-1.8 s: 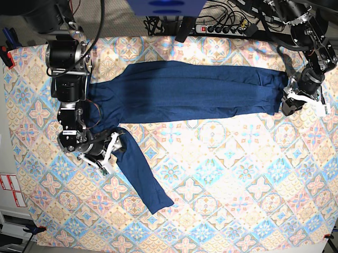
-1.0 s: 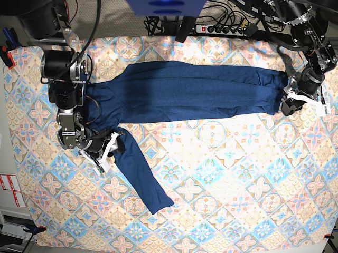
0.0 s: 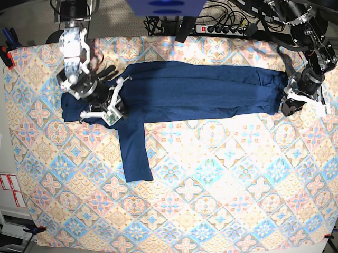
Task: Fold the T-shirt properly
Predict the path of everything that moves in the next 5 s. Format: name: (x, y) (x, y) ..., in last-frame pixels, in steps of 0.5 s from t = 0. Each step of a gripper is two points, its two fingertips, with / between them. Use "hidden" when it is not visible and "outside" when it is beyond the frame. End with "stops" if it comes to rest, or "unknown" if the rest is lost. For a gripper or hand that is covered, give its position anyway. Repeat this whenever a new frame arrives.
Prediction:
navy blue long-sleeved T-shirt: (172, 101) (172, 100) (173, 98) (174, 97) (174, 97) (174, 97) (175, 96) stops
robot's left gripper: (290, 110)/(283, 113) (289, 109)/(282, 112) (289, 109)/(282, 112) (289, 108)/(281, 112) (289, 108)/(282, 112) (289, 109)/(282, 113) (289, 109)/(281, 112) (293, 105)/(286, 109) (305, 98)/(299, 103) stops
robot's right gripper: (122, 112)/(121, 113) (160, 86)/(160, 87) (141, 94)/(134, 104) (115, 131)/(106, 139) (127, 135)/(118, 141) (130, 135)/(125, 138) (144, 138)/(144, 139) (206, 110)/(206, 111) (234, 86)/(233, 87) (249, 81)/(249, 83) (227, 120)/(223, 128)

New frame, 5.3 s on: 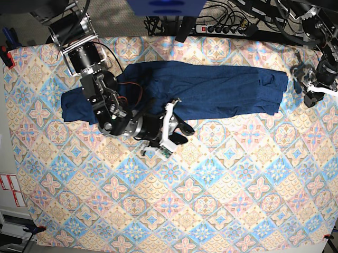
navy blue long-sleeved T-shirt: (176, 94) (176, 94) (176, 94) (176, 94) (175, 94) (173, 94) (171, 94) (165, 95) (157, 95) (149, 95) (147, 95)
robot's left gripper: (312, 102)/(305, 107) (286, 99)/(278, 102) (289, 93)/(275, 95) (295, 93)/(280, 95) (285, 87)/(272, 91) (274, 87)/(260, 90) (262, 87)/(260, 87) (248, 103)/(246, 103) (200, 110)/(198, 109) (193, 103)/(190, 102) (173, 98)/(171, 97)
robot's right gripper: (185, 127)/(180, 134) (150, 129)/(144, 136) (152, 130)/(145, 136) (152, 131)/(146, 137) (153, 131)/(146, 137) (153, 131)/(146, 137) (153, 131)/(147, 137) (139, 130)/(132, 137) (112, 131)/(105, 136) (105, 136)/(97, 141) (105, 137)/(97, 141)

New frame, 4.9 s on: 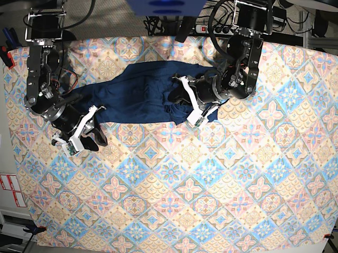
robot's left gripper: (173, 98)/(171, 97) (186, 96)/(177, 89) (201, 94)/(191, 87) (172, 78)/(163, 69) (171, 83)/(163, 74) (195, 98)/(185, 91) (161, 105)/(152, 98) (154, 107)/(145, 97) (172, 98)/(168, 95) (145, 102)/(144, 102) (152, 98)/(152, 97)
robot's right gripper: (105, 137)/(97, 141) (105, 137)/(97, 142) (105, 137)/(97, 142) (105, 137)/(98, 142) (105, 141)/(97, 146) (105, 141)/(98, 145) (105, 140)/(98, 145) (105, 141)/(97, 145) (105, 140)/(97, 145) (105, 140)/(97, 145) (81, 140)/(73, 143)

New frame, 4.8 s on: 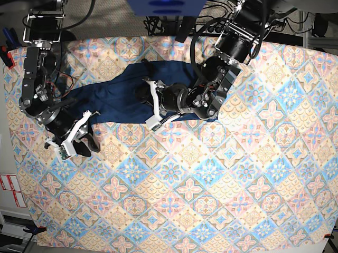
navy blue long-sleeved T-shirt: (147, 95) (147, 95) (147, 95) (147, 95) (148, 95) (150, 95) (153, 94) (156, 96) (167, 96) (178, 95) (179, 93)
robot's left gripper: (137, 94)/(136, 94) (186, 104)/(185, 103) (196, 99)/(195, 99) (196, 99)/(195, 98) (196, 99)/(195, 98) (195, 99)/(194, 99) (196, 99)/(195, 99) (196, 99)/(195, 98) (212, 100)/(211, 99) (226, 94)/(225, 94) (225, 94)/(224, 94)
robot's right gripper: (99, 143)/(91, 147) (77, 122)/(65, 126) (78, 108)/(67, 110) (74, 104)/(64, 106) (73, 101)/(60, 103) (89, 100)/(76, 102) (94, 99)/(91, 100) (96, 120)/(95, 120) (133, 115)/(131, 117) (179, 115)/(178, 118) (190, 110)/(185, 117)

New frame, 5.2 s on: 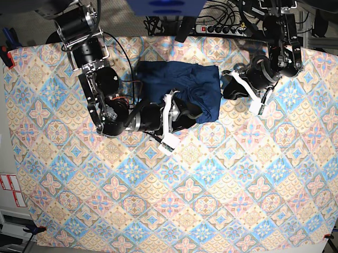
robot's left gripper: (225, 95)/(224, 95) (218, 103)/(217, 102) (193, 100)/(192, 100) (191, 75)/(190, 74) (201, 79)/(200, 78) (213, 93)/(212, 93) (205, 79)/(204, 78) (206, 68)/(205, 68) (200, 84)/(199, 83) (183, 102)/(182, 102) (186, 74)/(185, 73)
robot's right gripper: (196, 104)/(190, 113) (155, 112)/(149, 119) (154, 113)/(152, 116) (162, 107)/(160, 110) (180, 98)/(178, 101) (190, 107)/(188, 110) (192, 106)/(190, 109) (192, 124)/(189, 126) (174, 117)/(171, 120) (152, 107)/(150, 110) (151, 106)/(149, 108)

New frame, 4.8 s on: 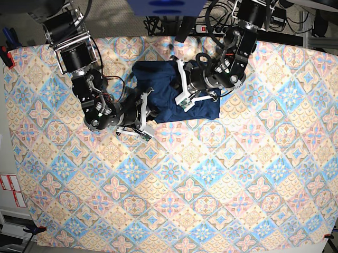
navy blue long-sleeved T-shirt: (178, 91) (178, 90) (178, 90) (179, 90) (180, 90) (180, 90) (184, 90) (184, 90) (183, 90) (185, 90) (187, 90)
robot's left gripper: (175, 86)/(174, 85) (195, 71)/(194, 70) (222, 89)/(221, 88) (227, 104)/(220, 101) (211, 104)/(201, 99) (207, 102)/(206, 101) (233, 109)/(233, 109) (215, 110)/(215, 110) (203, 114)/(202, 114) (207, 115)/(206, 115) (220, 114)/(220, 114)
robot's right gripper: (152, 106)/(150, 109) (151, 106)/(149, 109) (163, 115)/(161, 118) (162, 110)/(160, 113) (162, 107)/(160, 110) (162, 107)/(160, 110) (162, 107)/(160, 111) (165, 104)/(163, 107) (137, 115)/(135, 118) (164, 80)/(163, 84) (152, 67)/(151, 71)

